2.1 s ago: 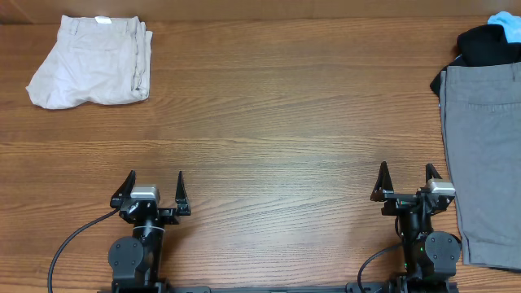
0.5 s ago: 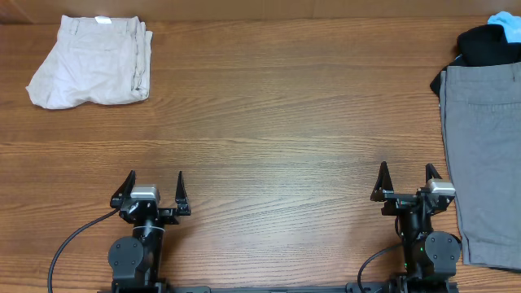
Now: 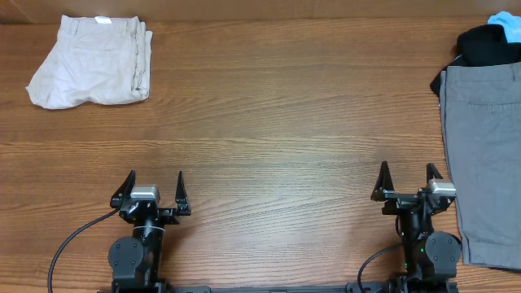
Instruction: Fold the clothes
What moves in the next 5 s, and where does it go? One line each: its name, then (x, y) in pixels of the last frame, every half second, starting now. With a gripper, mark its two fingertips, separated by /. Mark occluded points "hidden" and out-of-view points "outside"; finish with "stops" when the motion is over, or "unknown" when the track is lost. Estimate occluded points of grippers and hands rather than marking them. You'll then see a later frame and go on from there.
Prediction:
robot's right gripper: (384, 163)/(427, 164) (346, 184)/(372, 168) (377, 161)/(414, 142) (399, 74)/(445, 81) (416, 72)/(460, 76) (426, 92)/(465, 95) (431, 97)/(468, 97) (444, 99)/(467, 98) (449, 98)/(461, 98) (455, 97)/(455, 97) (450, 96)/(457, 97)

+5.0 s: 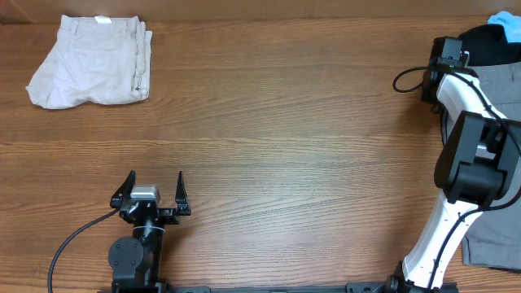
grey shorts: (491, 165) (492, 164) (493, 164) (483, 151) (410, 141) (323, 138) (285, 150) (278, 152) stops
robot's left gripper: (136, 172)/(180, 172) (136, 172)/(180, 172) (136, 172)/(180, 172) (136, 172)/(180, 172) (136, 172)/(180, 172) (136, 172)/(180, 172) (136, 172)/(180, 172) (136, 172)/(180, 172) (136, 170)/(181, 171) (160, 153)/(203, 170) (178, 108)/(215, 114)
robot's right gripper: (450, 96)/(457, 97) (451, 93)/(459, 94) (458, 90)/(458, 90) (478, 59)/(478, 59) (318, 55)/(318, 55) (211, 124)/(216, 123) (230, 119)/(252, 116) (318, 108)/(359, 118) (331, 123)/(374, 135) (339, 109)/(383, 120) (340, 105)/(384, 116)

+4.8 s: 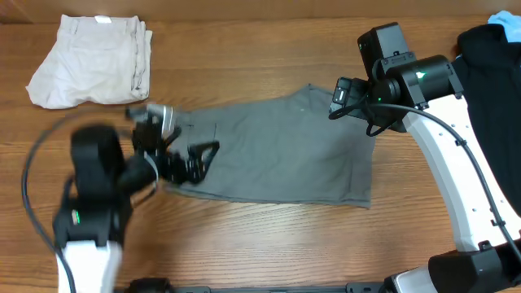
grey shorts: (278, 152) (278, 152) (278, 152) (278, 152) (278, 152) (276, 152) (276, 152) (276, 152) (274, 152) (264, 153) (254, 154)
robot's left gripper: (180, 128)/(216, 139) (187, 106)/(214, 106) (195, 123)/(195, 123) (184, 146)/(184, 146) (185, 153)/(185, 153) (171, 157)/(171, 157) (164, 160)/(164, 159) (170, 145)/(171, 145) (189, 151)/(189, 151) (189, 152)/(189, 152) (162, 164)/(162, 164)
robot's right gripper: (339, 106)/(383, 118) (340, 102)/(384, 114) (357, 120)/(360, 121) (348, 145)/(348, 146) (344, 155)/(344, 155) (343, 157)/(343, 157) (343, 141)/(343, 141) (350, 129)/(350, 129) (349, 129)/(349, 129) (349, 133)/(349, 133) (342, 141)/(342, 141)

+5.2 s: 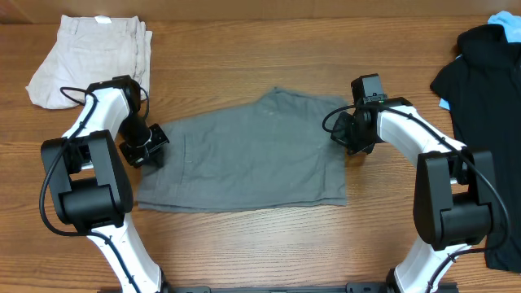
grey shorts: (251, 155) (245, 160) (241, 161) stops
robot's left gripper: (160, 167)/(160, 167) (154, 175)/(154, 175) (132, 162)/(152, 151) (111, 161)/(148, 140) (101, 179)/(131, 153) (116, 170)/(145, 150) (114, 170)/(145, 154) (114, 168)/(143, 153) (121, 169)/(150, 154) (130, 168)/(148, 159) (143, 168)/(148, 165)
robot's right gripper: (340, 141)/(340, 141) (339, 141)/(339, 141) (346, 107)/(378, 128) (370, 104)/(404, 128) (381, 111)/(418, 135) (382, 105)/(418, 128) (381, 100)/(418, 122) (381, 96)/(419, 117) stops

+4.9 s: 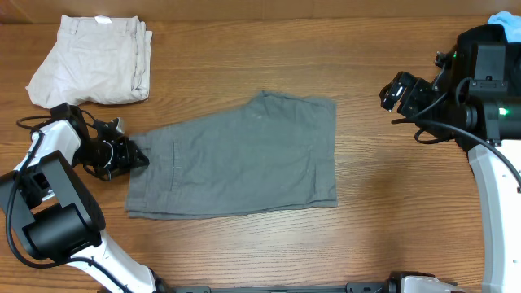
grey shorts: (241, 161) (239, 161) (208, 146) (209, 143) (207, 150) (206, 148) (216, 148) (226, 148) (237, 148) stops
robot's left gripper: (139, 168)/(150, 163) (143, 165)/(143, 165) (117, 125)/(117, 125) (143, 110)/(143, 110) (129, 127)/(129, 127) (135, 124)/(135, 123) (166, 122)/(166, 122) (209, 120)/(209, 120) (226, 128)/(227, 128) (232, 125)/(234, 124) (232, 133)/(249, 131)
robot's right gripper: (381, 94)/(419, 115) (381, 97)/(418, 118) (361, 112)/(393, 130) (308, 139)/(315, 142) (278, 156)/(285, 158) (277, 158)/(283, 160) (271, 166)/(276, 167) (273, 167)/(278, 169) (272, 167)/(278, 169) (278, 169)/(284, 172) (280, 167)/(287, 170)

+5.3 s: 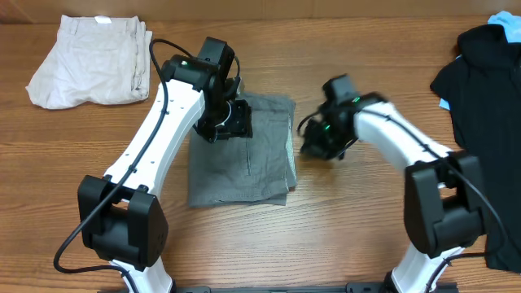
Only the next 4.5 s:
grey shorts: (242, 148) (242, 148) (242, 148) (244, 147) (250, 145) (259, 144) (259, 144) (258, 145) (254, 148) (251, 151)
robot's left gripper: (229, 137)/(250, 134) (211, 135)/(217, 134) (221, 135)/(221, 135) (205, 124)/(206, 124) (197, 127)/(199, 126) (163, 109)/(164, 109) (221, 152)/(221, 152) (227, 189)/(228, 189) (212, 192)/(213, 192) (182, 151)/(220, 143)
robot's right gripper: (301, 152)/(305, 154) (291, 128)/(295, 129) (268, 125)/(268, 125) (277, 134)/(277, 134) (281, 135)/(281, 135) (313, 121)/(317, 123) (300, 148)/(300, 148) (294, 178)/(294, 178) (311, 183)/(311, 183) (304, 147)/(328, 155)

